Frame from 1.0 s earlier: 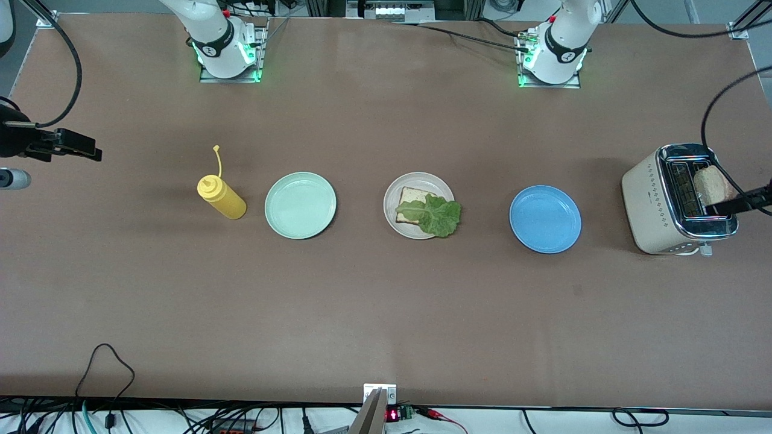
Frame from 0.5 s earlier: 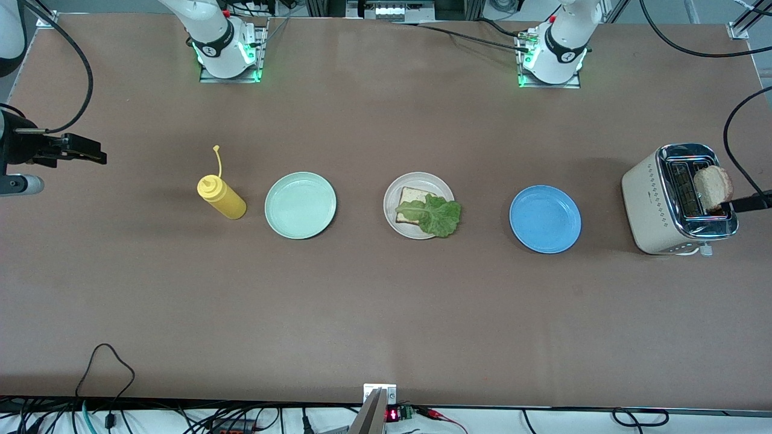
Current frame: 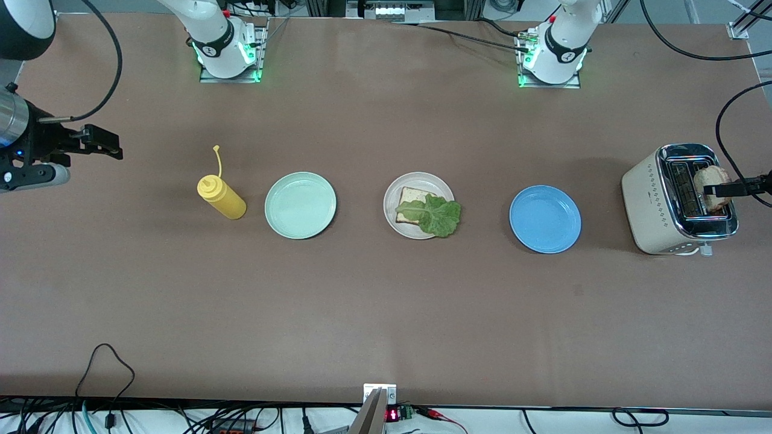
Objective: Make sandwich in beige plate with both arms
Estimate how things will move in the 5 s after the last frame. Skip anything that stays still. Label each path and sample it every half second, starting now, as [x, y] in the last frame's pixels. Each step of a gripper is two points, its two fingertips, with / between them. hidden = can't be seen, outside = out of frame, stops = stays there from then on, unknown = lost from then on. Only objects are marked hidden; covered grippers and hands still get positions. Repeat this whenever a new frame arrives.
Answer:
slice of toast: [704, 189] [709, 189] [714, 188] [723, 177] [672, 174] [561, 192] [490, 203] [461, 206] [431, 208] [425, 206] [424, 209]
robot's left gripper: [706, 190]/[737, 184] [705, 187]/[727, 183] [713, 186]/[717, 186] [749, 165]/[752, 165] [700, 156]/[703, 157] [580, 186]/[582, 187] [484, 196]/[485, 197] [454, 202]/[455, 203] [442, 201]/[443, 202] stops

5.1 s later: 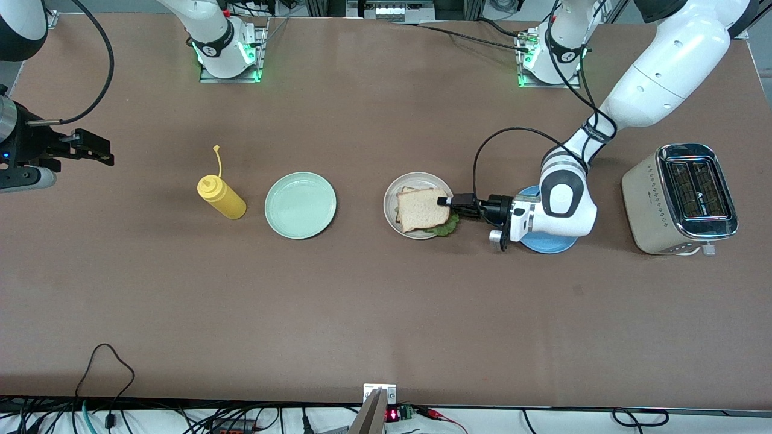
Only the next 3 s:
robot's left gripper: [437, 201]/[440, 206] [444, 205]/[450, 215] [453, 208]/[459, 221] [470, 198]/[485, 212] [509, 183]/[538, 193] [544, 190]/[578, 197] [639, 207]/[684, 207]

